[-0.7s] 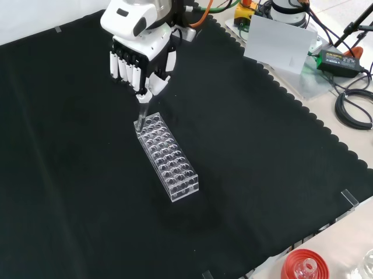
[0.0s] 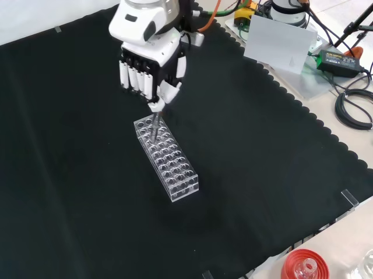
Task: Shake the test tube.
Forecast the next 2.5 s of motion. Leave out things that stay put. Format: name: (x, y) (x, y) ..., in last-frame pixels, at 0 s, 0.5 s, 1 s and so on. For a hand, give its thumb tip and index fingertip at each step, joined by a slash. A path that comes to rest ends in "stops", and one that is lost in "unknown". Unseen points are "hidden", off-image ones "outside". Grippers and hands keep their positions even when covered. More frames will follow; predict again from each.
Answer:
clear test tube: (157, 120) (175, 131) (144, 100) (149, 106) (151, 110) (150, 111)
white five-fingered robot hand: (154, 108)/(156, 101) (173, 115)/(173, 108) (141, 87)/(143, 80) (146, 93)/(147, 86) (148, 97)/(149, 90) (147, 99)/(148, 92)

